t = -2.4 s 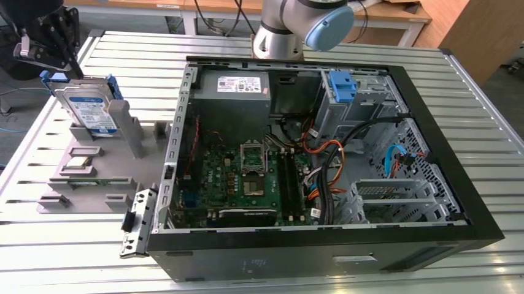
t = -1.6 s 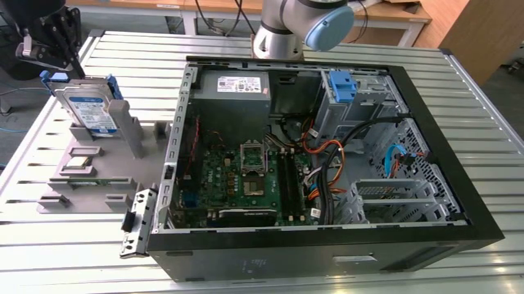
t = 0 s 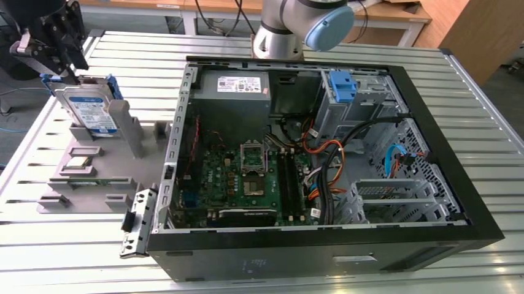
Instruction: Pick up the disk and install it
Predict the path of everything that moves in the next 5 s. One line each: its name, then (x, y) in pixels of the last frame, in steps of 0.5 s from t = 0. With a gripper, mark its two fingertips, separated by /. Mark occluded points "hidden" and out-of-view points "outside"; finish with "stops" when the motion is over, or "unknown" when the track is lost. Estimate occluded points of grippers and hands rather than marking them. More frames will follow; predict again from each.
gripper: (82, 70)/(73, 84) (83, 66)/(71, 86) (83, 66)/(71, 86) (83, 68)/(73, 87) (85, 69)/(75, 89) (86, 70)/(77, 90) (87, 72)/(79, 92) (87, 73)/(79, 93) (87, 75)/(79, 94) stops

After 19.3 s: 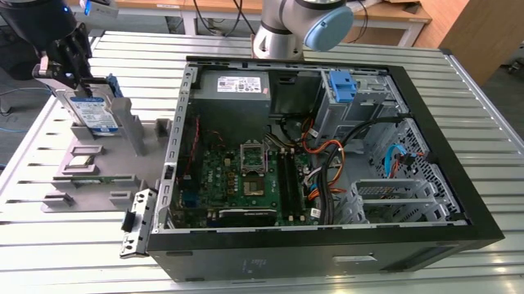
gripper: (90, 86)/(85, 96) (90, 86)/(85, 96) (90, 86)/(85, 96) (89, 85)/(85, 95) (89, 85)/(84, 95) (89, 85)/(84, 95) (88, 83)/(83, 93) (87, 80)/(82, 90) stops

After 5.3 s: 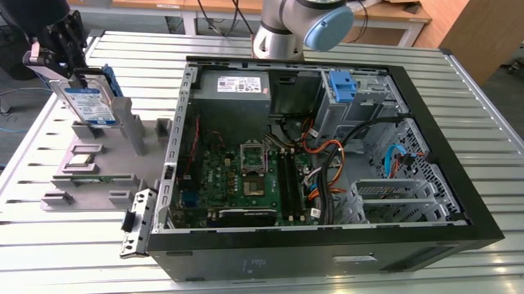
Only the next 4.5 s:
hard disk in blue caddy: (87, 98) (85, 95) (82, 91) (79, 84) (76, 78) (73, 71) (70, 65) (66, 58) (63, 52) (60, 46)
gripper: (85, 77)/(80, 87) (83, 74)/(78, 84) (80, 68)/(75, 78) (76, 61)/(70, 71) (71, 53)/(66, 63) (67, 45)/(61, 55) (63, 36)/(56, 47) (58, 29)/(52, 39) (55, 21)/(48, 32) (51, 15)/(44, 25)

